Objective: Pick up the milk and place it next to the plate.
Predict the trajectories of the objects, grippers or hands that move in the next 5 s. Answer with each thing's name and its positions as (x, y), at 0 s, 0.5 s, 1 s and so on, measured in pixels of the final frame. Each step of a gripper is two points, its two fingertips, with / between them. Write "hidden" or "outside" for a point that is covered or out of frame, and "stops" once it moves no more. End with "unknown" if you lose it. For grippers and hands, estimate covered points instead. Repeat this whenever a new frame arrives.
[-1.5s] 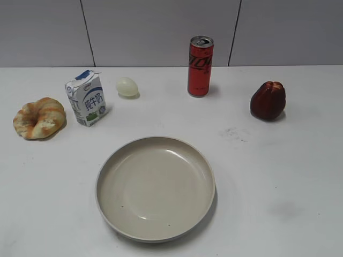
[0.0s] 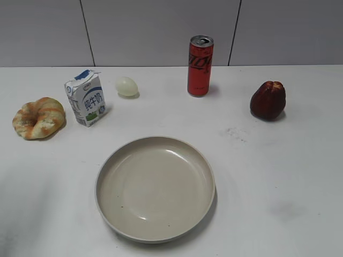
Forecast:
white and blue milk carton: (86, 98) (86, 98) (86, 98) (87, 98) (89, 99) (128, 94) (175, 91) (226, 124) (227, 141) (228, 149) (230, 152)
robot's left gripper: outside (36, 51)/(64, 59) (67, 77)/(89, 86) (80, 96)/(95, 103) (83, 97)/(92, 101) (86, 77)/(96, 82) (171, 85)/(184, 90) (218, 121)/(236, 120) (220, 140)/(237, 136) (220, 148)/(238, 146) (220, 154)/(237, 153)

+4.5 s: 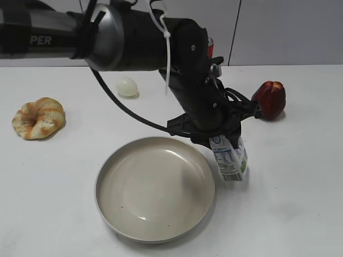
white and blue milk carton: (228, 149) (230, 152) (232, 155) (234, 157) stops
robot's left gripper: (220, 148)/(237, 146) (220, 154)/(237, 153) (219, 154)/(240, 153) (216, 154)/(251, 150) (215, 88)/(255, 78) (106, 41)/(137, 42) outside/(12, 57) outside outside stops

